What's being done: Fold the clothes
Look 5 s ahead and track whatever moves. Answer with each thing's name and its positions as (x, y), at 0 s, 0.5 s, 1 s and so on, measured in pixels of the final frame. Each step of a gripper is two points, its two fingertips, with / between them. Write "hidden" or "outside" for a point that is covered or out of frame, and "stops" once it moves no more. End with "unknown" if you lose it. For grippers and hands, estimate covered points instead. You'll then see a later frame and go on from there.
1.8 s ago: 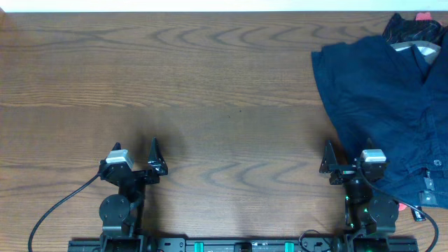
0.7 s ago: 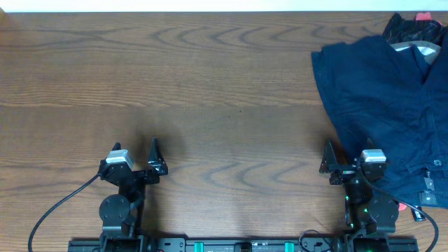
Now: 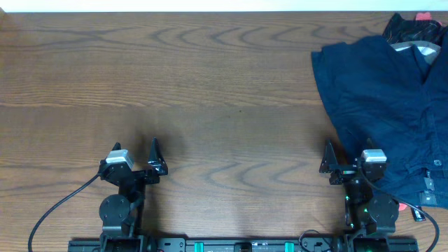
navy blue shorts: (393, 113) (393, 113) (393, 113) (393, 113) (393, 113) (393, 114) (388, 115) (328, 121) (301, 120) (298, 119) (255, 118)
robot's left gripper: (121, 145)/(155, 140) (121, 145)/(155, 140) (124, 146)/(158, 141) (126, 141)/(161, 134) (136, 142)/(170, 136) (137, 142)/(170, 136) (137, 142)/(170, 136) (136, 142)/(170, 135) (148, 142)/(179, 137) (189, 163)/(217, 153) (218, 172)/(219, 171)
robot's right gripper: (329, 140)/(367, 139) (328, 140)/(367, 139) (331, 132)/(370, 133) (330, 119)/(367, 121) (338, 138)/(361, 137) (357, 139)/(357, 139) (346, 120)/(346, 120) (242, 115)/(242, 115) (241, 130)/(273, 120) (311, 112)/(349, 117) (325, 117)/(352, 122)

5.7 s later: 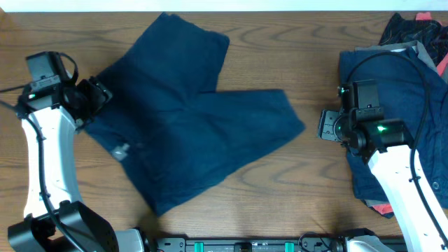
navy blue shorts: (184, 115) (179, 113) (177, 112) (192, 104) (209, 96) (214, 95) (216, 96) (216, 97) (202, 112) (212, 115) (215, 96)
robot's left gripper: (88, 120)/(112, 96) (145, 182)/(172, 159) (162, 210)/(186, 186) (168, 210)/(189, 185) (171, 162)/(181, 152) (170, 185)/(190, 163) (182, 176)/(194, 158) (181, 168)/(182, 167) (171, 197)/(171, 197) (169, 191)/(169, 191) (151, 157)/(152, 156)
robot's right gripper: (322, 122)/(347, 127) (301, 128)/(335, 134) (283, 135)/(311, 144) (278, 128)/(280, 129) (312, 131)/(312, 131) (320, 130)/(320, 130) (320, 131)/(320, 131) (318, 135)/(318, 135) (318, 141)/(318, 141) (330, 117)/(330, 117) (296, 50)/(296, 50)

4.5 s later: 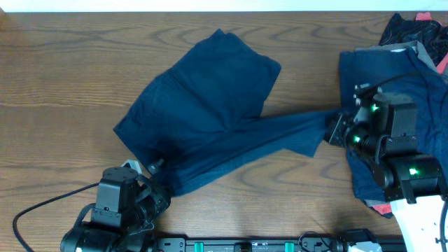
navy blue shorts: (213, 115) (216, 94) (212, 96) (205, 97) (200, 97) (198, 97) (206, 104) (218, 113) (221, 116) stops
robot's left gripper: (169, 190)/(170, 189) (150, 154)/(150, 154) (130, 127)/(131, 126) (123, 122)/(126, 113) (113, 121)/(124, 92) (141, 136)/(160, 113) (143, 149)/(163, 127) (147, 154)/(171, 136) (120, 151)/(145, 132) (137, 142)/(152, 132) (148, 144)/(149, 144)
robot's right gripper: (330, 112)/(330, 112) (293, 48)/(293, 48) (262, 45)/(262, 45) (242, 38)/(255, 34) (254, 49)/(277, 45) (260, 71)/(265, 71) (273, 88)/(275, 88) (302, 111)/(302, 111) (302, 85)/(322, 86) (300, 91)/(317, 92) (285, 90)/(285, 90)

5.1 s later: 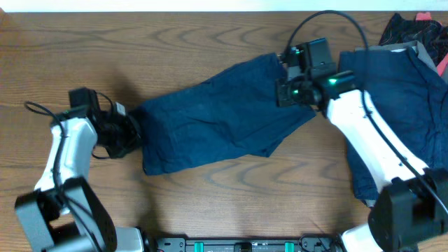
navy blue shorts: (224, 116) (207, 120) (207, 132) (212, 135) (222, 135) (227, 137) (229, 138) (229, 138) (226, 142) (227, 138) (227, 137)
robot's left gripper: (146, 139)/(146, 139) (137, 122)/(138, 122) (146, 106)/(147, 106) (156, 106)/(156, 106) (203, 114)/(204, 114) (234, 127)/(235, 127) (232, 123)/(251, 120) (187, 80)/(206, 77) (190, 108)/(207, 104) (178, 158)/(197, 154) (182, 119)/(206, 114)
robot's right gripper: (277, 91)/(277, 91) (214, 135)/(214, 135) (197, 152)/(197, 152) (268, 127)/(268, 127) (270, 135)/(270, 135) (270, 135)/(270, 135) (274, 138)/(274, 138) (265, 112)/(266, 112) (241, 169)/(242, 169) (259, 127)/(261, 126) (263, 123)/(265, 122)

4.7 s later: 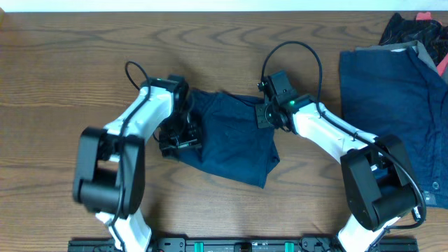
navy blue shorts: (227, 137) (227, 137) (227, 137) (227, 137) (228, 135) (227, 132) (223, 133) (223, 133) (223, 133) (223, 134) (213, 127)
robot's left gripper: (181, 158)/(201, 152) (186, 107)/(209, 105) (198, 105)/(218, 107) (210, 110)/(227, 112) (214, 112)/(215, 112) (202, 113)/(203, 113) (195, 107)/(197, 107) (169, 104)/(196, 102) (170, 120)/(198, 114) (189, 124)/(205, 120) (181, 114)/(182, 114)
robot's right gripper: (263, 115)/(265, 115) (275, 136)/(277, 136) (272, 124)/(281, 125) (271, 120)/(277, 121) (274, 118)/(274, 118) (267, 101)/(267, 101) (260, 105)/(260, 105) (259, 104)/(267, 103) (255, 124)/(261, 123) (251, 135)/(256, 134) (258, 130)/(263, 129)

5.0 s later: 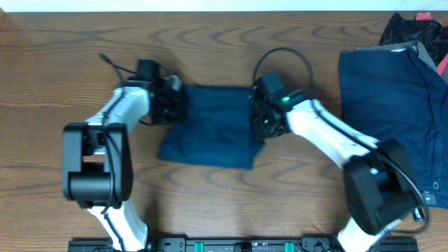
navy blue shorts: (213, 127) (114, 92) (82, 103) (80, 106) stops
robot's left gripper: (181, 114)/(182, 114) (79, 106)/(79, 105) (53, 123)/(54, 122) (58, 142)/(64, 112) (63, 113)/(79, 85) (128, 145)/(160, 130) (121, 153)/(156, 140) (109, 171)/(148, 161) stops
robot's right gripper: (258, 130)/(263, 129) (280, 115)/(285, 115) (281, 116)/(286, 116) (281, 116)/(286, 116) (290, 105)/(303, 107) (297, 120)/(318, 121) (319, 120)/(346, 120) (333, 167)/(375, 165) (332, 178)/(374, 176) (338, 162)/(385, 155) (324, 140)/(367, 133)

